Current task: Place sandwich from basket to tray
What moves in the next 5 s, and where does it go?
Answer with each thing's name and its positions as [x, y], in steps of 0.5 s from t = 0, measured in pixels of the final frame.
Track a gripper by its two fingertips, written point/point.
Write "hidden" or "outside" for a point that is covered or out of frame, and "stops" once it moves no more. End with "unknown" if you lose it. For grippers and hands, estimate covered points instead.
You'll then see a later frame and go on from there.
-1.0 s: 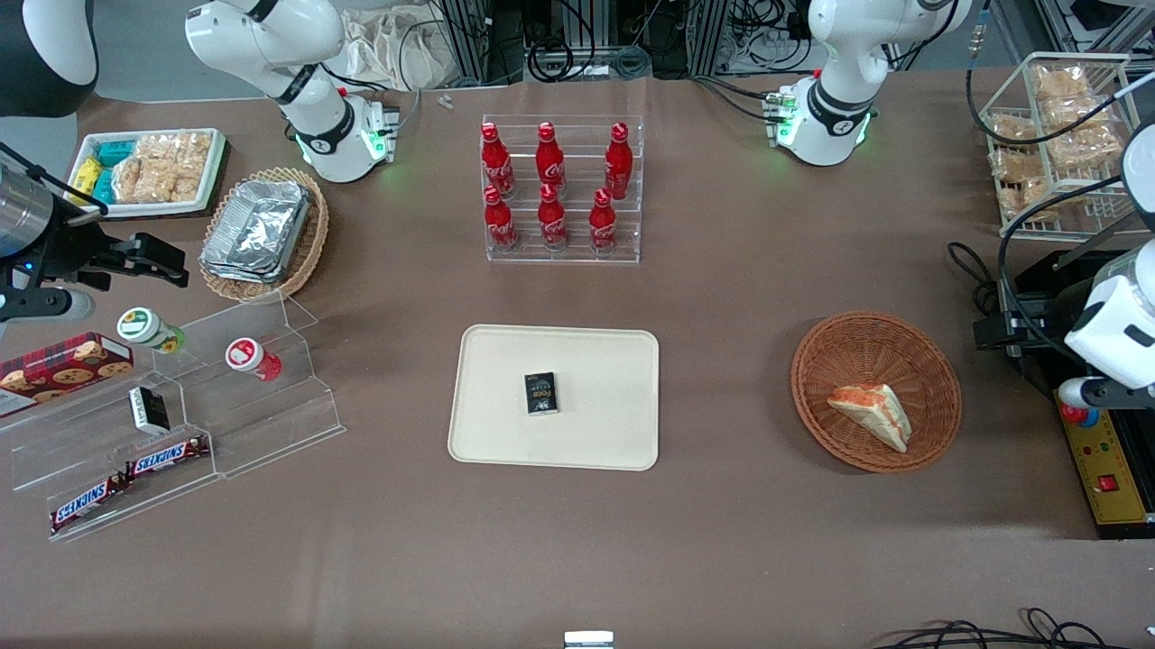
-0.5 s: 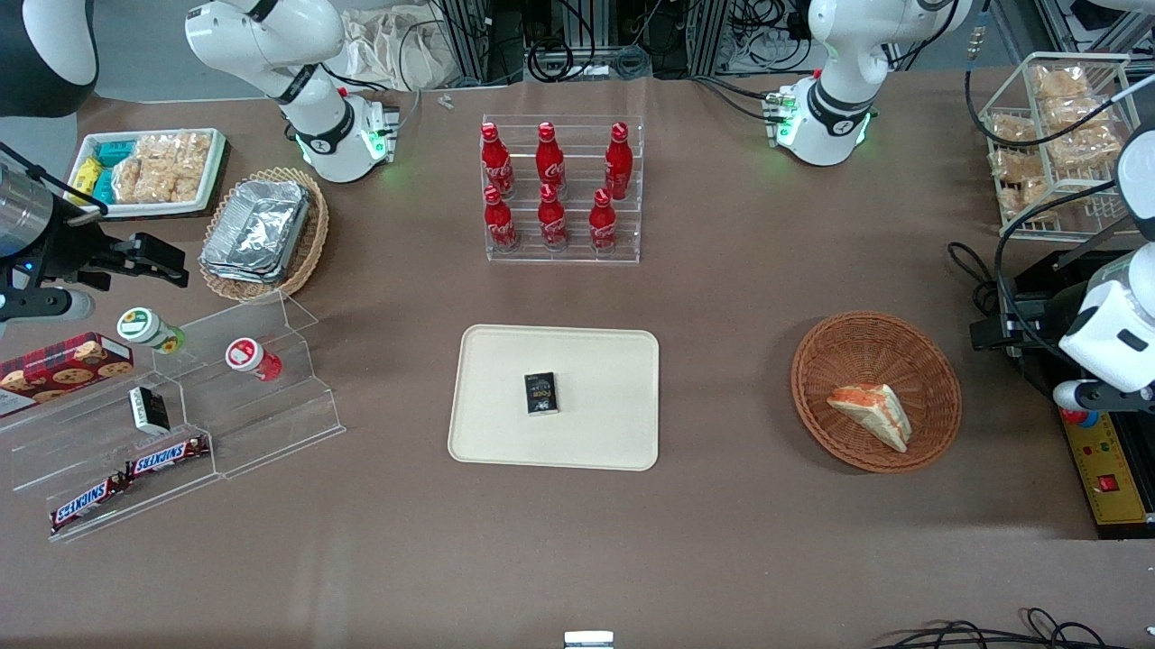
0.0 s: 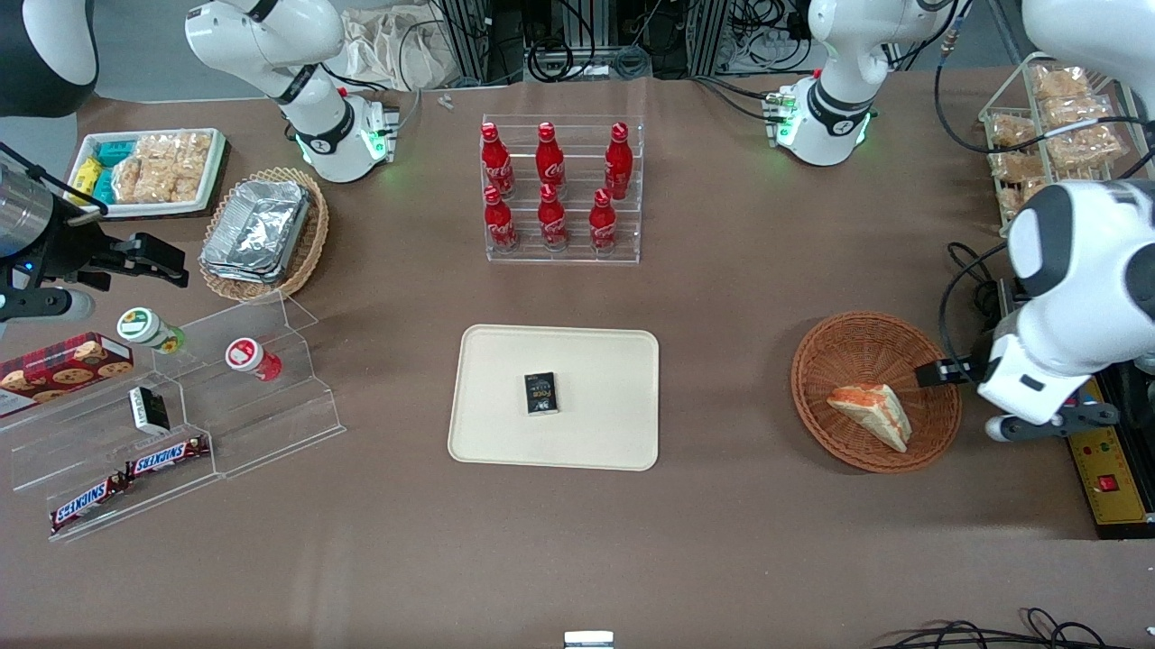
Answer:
wrapped triangular sandwich: [872, 413] [872, 413] [872, 413] [872, 413] [872, 413] [875, 414] [882, 397] [895, 354] [813, 331] [703, 350] [633, 381]
gripper: [929, 390]/[991, 379] [900, 404]/[945, 372] [885, 422]/[915, 381] [881, 428]/[909, 388] [873, 426]/[899, 387] [875, 424]/[894, 394] [903, 403]/[909, 394] [907, 353]/[914, 345] [825, 329]/[835, 325] [697, 331]/[707, 330] [615, 380]/[623, 381]

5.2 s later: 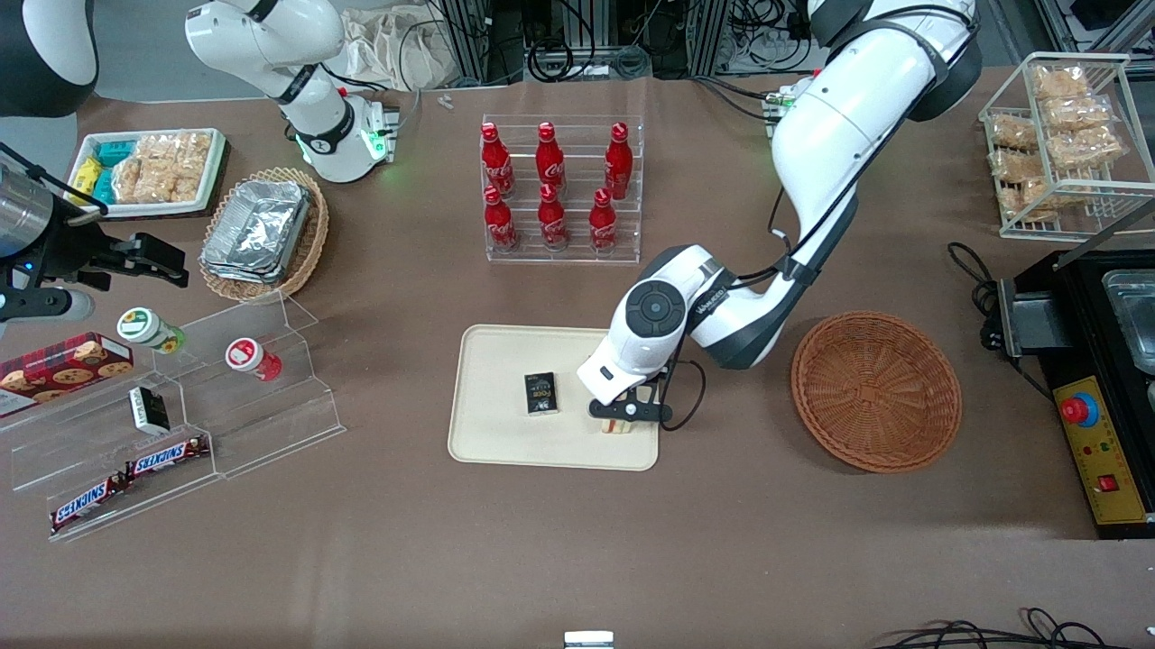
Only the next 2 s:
gripper: [617, 387]/[626, 388] [617, 395]/[648, 395] [632, 392]/[685, 390] [737, 361]/[801, 363] [907, 323]/[981, 323]

